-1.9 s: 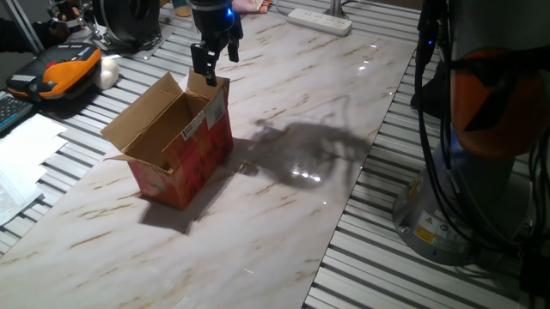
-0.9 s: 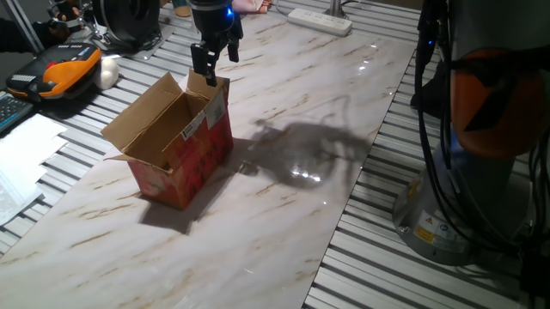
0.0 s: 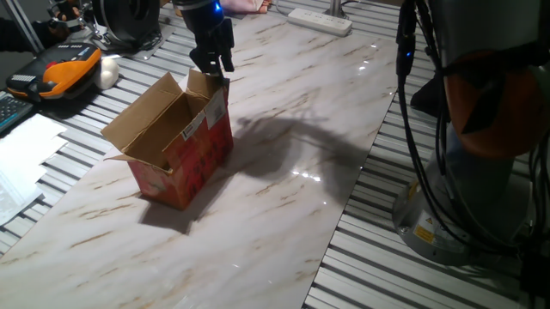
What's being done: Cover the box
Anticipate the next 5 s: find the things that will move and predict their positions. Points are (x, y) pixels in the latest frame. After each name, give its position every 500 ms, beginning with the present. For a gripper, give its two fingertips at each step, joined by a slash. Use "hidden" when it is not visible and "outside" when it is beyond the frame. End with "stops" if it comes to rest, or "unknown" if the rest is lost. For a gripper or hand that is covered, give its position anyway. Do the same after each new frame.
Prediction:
gripper: (221, 82)/(229, 71) (225, 77)/(225, 77) (225, 77)/(225, 77) (225, 76)/(225, 76) (225, 73)/(225, 73) (225, 62)/(225, 62) (225, 62)/(225, 62) (224, 52)/(224, 52) (215, 53)/(215, 53) (213, 72)/(213, 72) (209, 78)/(209, 78)

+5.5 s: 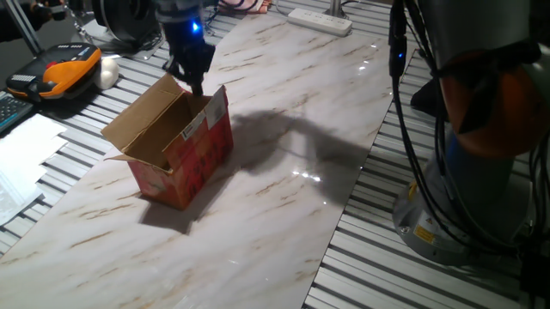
gripper: (199, 91)/(199, 91) (196, 106)/(196, 106) (196, 112)/(196, 112) (194, 113)/(194, 113) (184, 100)/(184, 100) (188, 74)/(188, 74) (193, 89)/(193, 89) (194, 93)/(194, 93) (194, 94)/(194, 94) (194, 94)/(194, 94) (194, 95)/(203, 90)

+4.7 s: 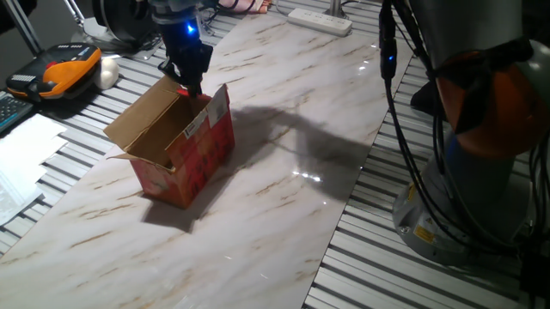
red cardboard box: (175, 142) (175, 141) (172, 139) (163, 135) (160, 137) stops
gripper: (193, 94)/(197, 92) (195, 96)/(204, 91) (196, 100)/(204, 95) (198, 99)/(200, 98) (193, 98)/(195, 97) (191, 99)/(194, 97) (185, 97)/(198, 89) (174, 96)/(191, 87) (175, 102)/(181, 99) (178, 100)/(178, 100) (165, 97)/(165, 97)

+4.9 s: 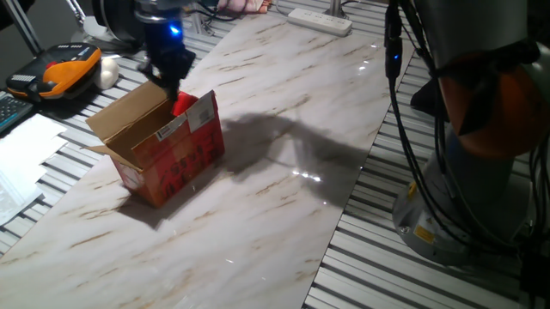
gripper: (176, 100)/(176, 100) (158, 103)/(158, 103) (146, 121)/(146, 121) (144, 122)/(144, 122) (144, 122)/(144, 122) (126, 120)/(126, 120) (111, 141)/(111, 141) (99, 158)/(99, 158) (100, 158)/(100, 158) (102, 160)/(102, 160) (105, 153)/(105, 153)

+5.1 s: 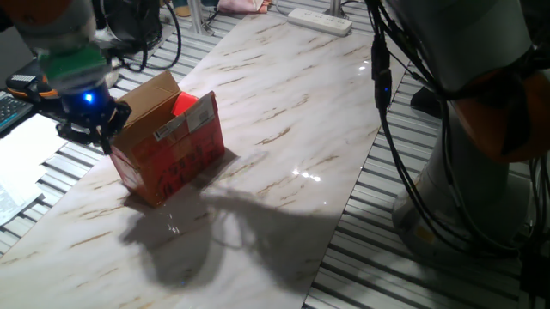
red cardboard box: (164, 138) (164, 138) (162, 138) (160, 138) (158, 138) (162, 154) stops
gripper: (106, 151)/(106, 151) (108, 143)/(108, 143) (110, 142)/(110, 142) (110, 140)/(110, 140) (112, 141)/(112, 141) (114, 142)/(114, 142) (111, 140)/(115, 138) (100, 137)/(116, 132) (109, 134)/(109, 134) (109, 134)/(109, 134) (91, 135)/(99, 133)

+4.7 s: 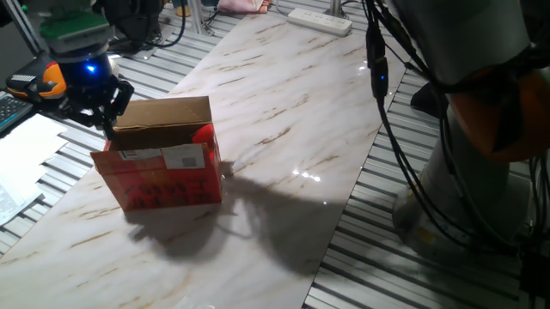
red cardboard box: (162, 154) (162, 154) (162, 154) (162, 154) (162, 154) (161, 154) (161, 153) (158, 152) (157, 141) stops
gripper: (109, 135)/(109, 135) (72, 139)/(88, 135) (61, 144)/(89, 138) (71, 146)/(97, 139) (81, 141)/(107, 133) (82, 144)/(108, 137) (83, 151)/(108, 143) (84, 154)/(108, 147) (93, 154)/(101, 151) (92, 154)/(102, 151) (84, 156)/(109, 147)

